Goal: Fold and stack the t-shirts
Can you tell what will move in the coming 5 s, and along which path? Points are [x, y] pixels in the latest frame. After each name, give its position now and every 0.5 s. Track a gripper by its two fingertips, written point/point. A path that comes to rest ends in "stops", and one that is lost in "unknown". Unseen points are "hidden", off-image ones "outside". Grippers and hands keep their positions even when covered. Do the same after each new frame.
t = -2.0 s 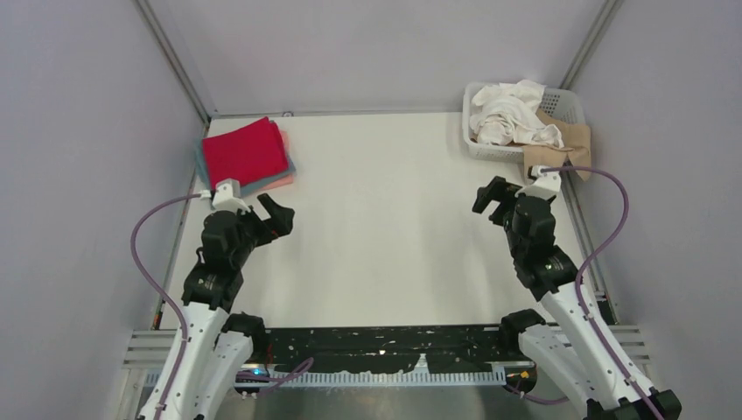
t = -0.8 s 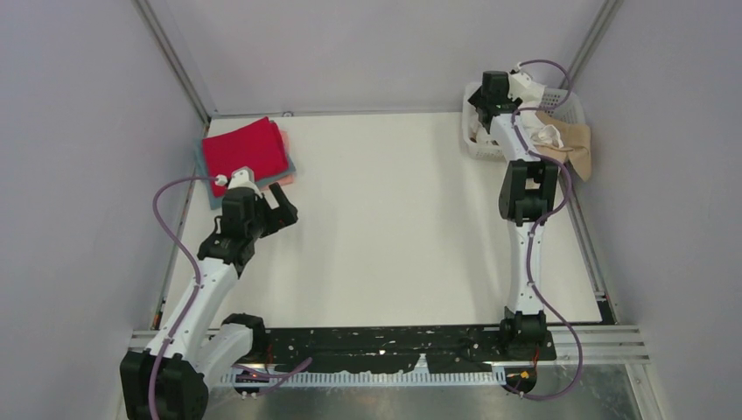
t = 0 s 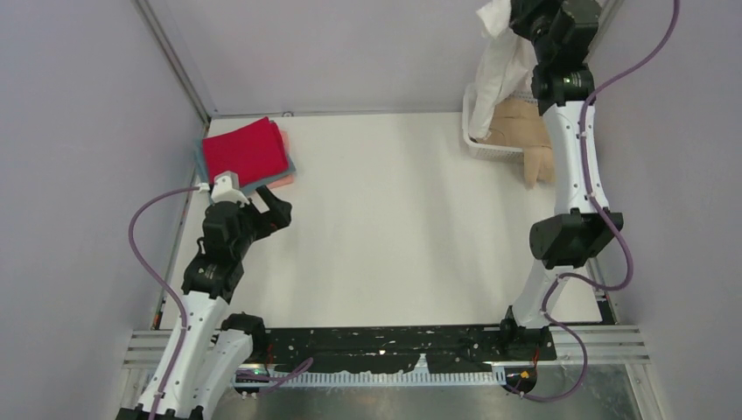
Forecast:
white t-shirt: [502, 65] [392, 102] [375, 191] [379, 217] [381, 217] [381, 217] [381, 217] [381, 217] [381, 217] [382, 217] [383, 209]
robot's left gripper: [258, 216]/[288, 203] [252, 227]/[282, 214] [252, 239]/[281, 222] [284, 247]/[312, 232] [310, 239]/[338, 226] [307, 217]/[324, 207] [311, 209]/[312, 209] [306, 204]/[307, 204] [304, 210]/[305, 210] [303, 208]/[304, 208] [290, 194]/[291, 194]
robot's right gripper: outside [386, 26]/[387, 26] [428, 143]/[432, 143] [463, 191]/[495, 197] [455, 190]/[487, 193] [457, 190]/[489, 193] [448, 217]/[481, 217] [471, 230]/[503, 240] [466, 209]/[484, 224] [474, 210]/[477, 213] [499, 205]/[501, 206]

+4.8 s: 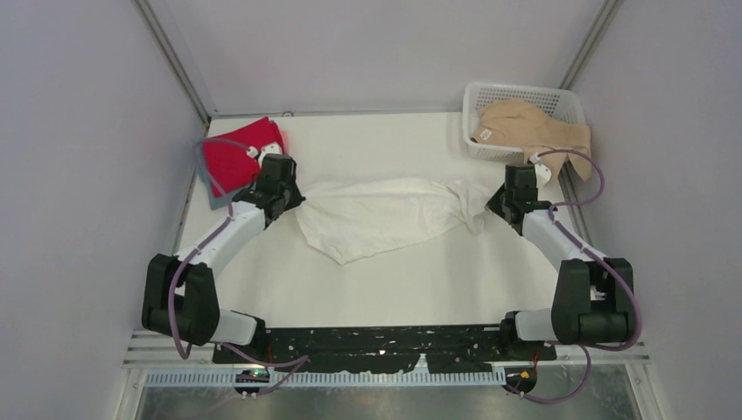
white t-shirt: [384, 215] [383, 197] [367, 210] [359, 230] [366, 230] [369, 229] [369, 229] [369, 229] [370, 224] stops
robot's left gripper: [294, 197]/[295, 197] [272, 180]/[273, 180] [151, 176]/[153, 175] [218, 127]/[220, 126] [281, 138]/[314, 133] [298, 232]/[334, 230] [325, 315]/[353, 327] [340, 324]/[352, 329] [323, 288]/[324, 288] [307, 267]/[308, 266] [305, 267]/[306, 266]
robot's right gripper: [493, 202]/[496, 205] [512, 188]/[513, 188] [598, 158]/[599, 159] [549, 186]/[551, 186] [512, 214]/[541, 233] [518, 197]/[547, 219] [510, 196]/[539, 216] [511, 196]/[540, 216] [513, 207]/[542, 228] [508, 241]/[535, 258] [508, 224]/[531, 239]

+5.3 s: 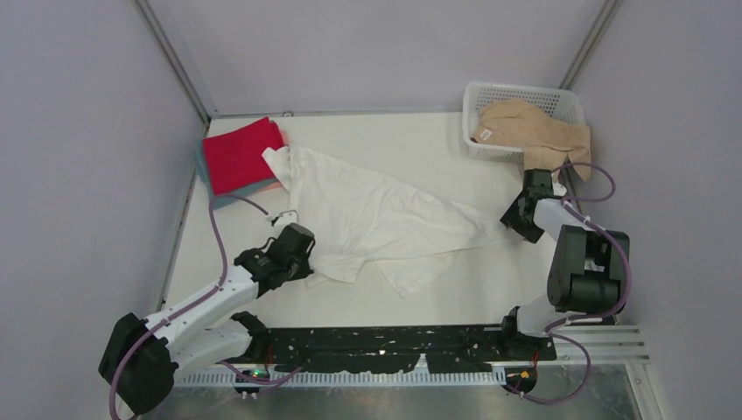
white t-shirt: [371, 220] [370, 219] [358, 214] [339, 210] [344, 270] [388, 271] [395, 261] [398, 244] [400, 241] [400, 244] [402, 251]
robot's left gripper: [303, 267]/[304, 266] [301, 264]/[302, 264] [253, 204]/[254, 204] [110, 181]/[111, 181] [62, 172]/[63, 173] [251, 119]/[253, 119] [285, 141]/[286, 141] [302, 123]/[303, 123] [312, 126]/[313, 125] [303, 153]/[304, 153] [297, 198]/[298, 197]
robot's right gripper: [509, 226]/[525, 237] [511, 227]/[512, 228] [524, 167]/[525, 168] [585, 135]/[587, 135] [636, 155]/[638, 156] [539, 169]/[540, 170] [500, 189]/[501, 190] [505, 158]/[506, 159] [505, 157]/[507, 158] [507, 161]/[509, 162] [510, 167]/[512, 168]

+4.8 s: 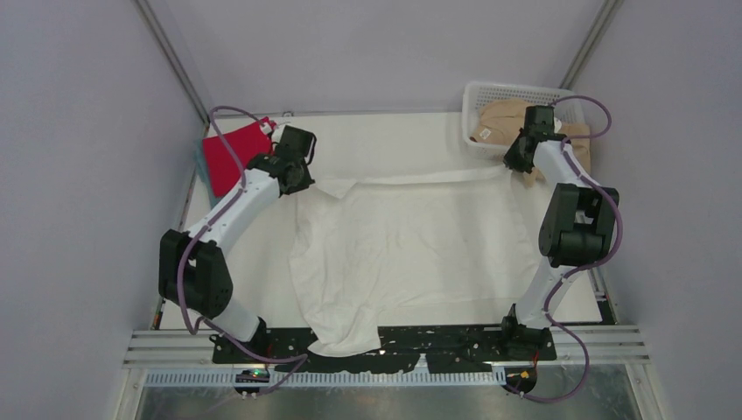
robot's left gripper: [298, 184]/[299, 184] [304, 216]/[305, 216] [287, 255]/[312, 249] [301, 195]/[334, 185] [305, 204]/[332, 190] [306, 188]/[330, 172] [293, 187]/[320, 172] [310, 271]/[344, 281] [311, 322]/[332, 336] [319, 326]/[323, 329] [328, 315]/[329, 316]
robot's right gripper: [509, 166]/[511, 167] [512, 168]/[515, 169] [509, 178]/[534, 187] [465, 173]/[494, 181] [464, 185]/[491, 195] [467, 178]/[492, 189] [477, 170]/[505, 181] [474, 202]/[503, 214] [475, 202]/[505, 214] [489, 205]/[518, 221] [496, 239]/[525, 258]

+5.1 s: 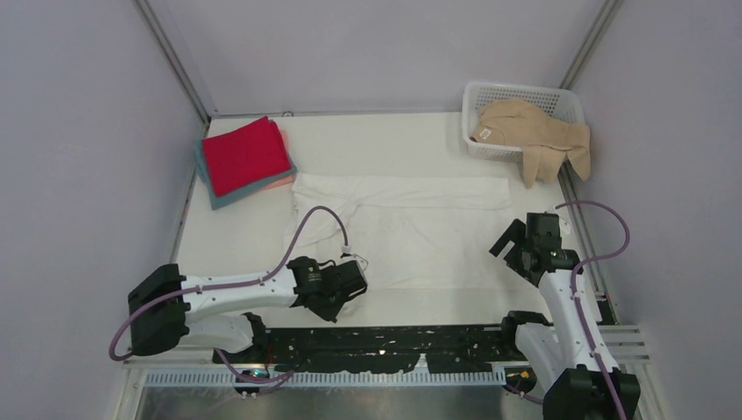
white t-shirt: [401, 237] [401, 235] [401, 234] [401, 234] [401, 234] [401, 234] [401, 233] [401, 228] [401, 219] [402, 214] [402, 211]
robot's left gripper: [328, 312]/[329, 313] [329, 299]/[330, 299] [328, 296]/[329, 296] [328, 295]/[329, 296] [329, 297]/[331, 297] [332, 294]/[333, 295] [329, 290]/[330, 290] [324, 268]/[325, 268] [323, 223]/[324, 223] [321, 199]/[322, 199] [312, 171]/[340, 180]
robot's right gripper: [496, 252]/[523, 273] [498, 256]/[519, 283] [504, 258]/[518, 275] [503, 263]/[518, 281] [499, 273]/[515, 292] [502, 279]/[513, 294] [509, 277]/[515, 284] [513, 266]/[513, 267] [512, 234]/[513, 235] [510, 220]/[510, 221] [499, 189]/[516, 205]

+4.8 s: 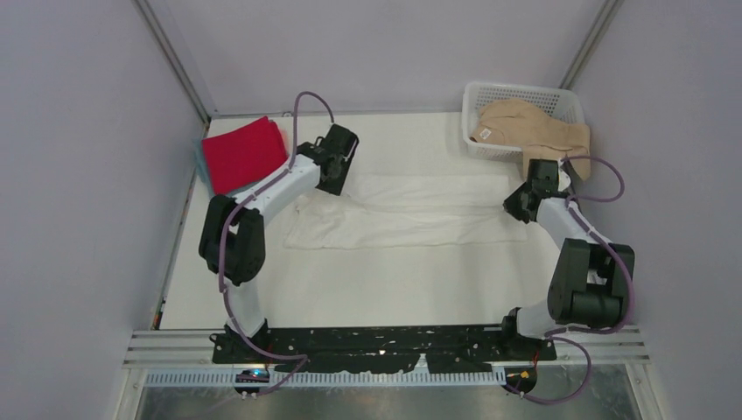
white t-shirt: [402, 211] [402, 211] [403, 211] [402, 219] [397, 232] [389, 231] [381, 230] [376, 230] stops
robot's left gripper: [316, 185]/[330, 190] [304, 186]/[338, 190] [331, 200]/[362, 196] [338, 193]/[365, 180] [352, 178]/[377, 164] [368, 161]/[383, 139] [372, 146]/[384, 124] [369, 146]/[386, 128] [349, 174]/[381, 173] [334, 314]/[362, 320] [354, 332]/[364, 333]
robot's right gripper: [507, 207]/[510, 210] [479, 173]/[506, 187] [450, 187]/[478, 196] [445, 212]/[472, 221] [407, 275]/[434, 274] [387, 297]/[413, 293] [356, 299]/[379, 293] [370, 267]/[396, 261] [407, 260]/[435, 257] [417, 288]/[443, 283] [417, 302]/[441, 298]

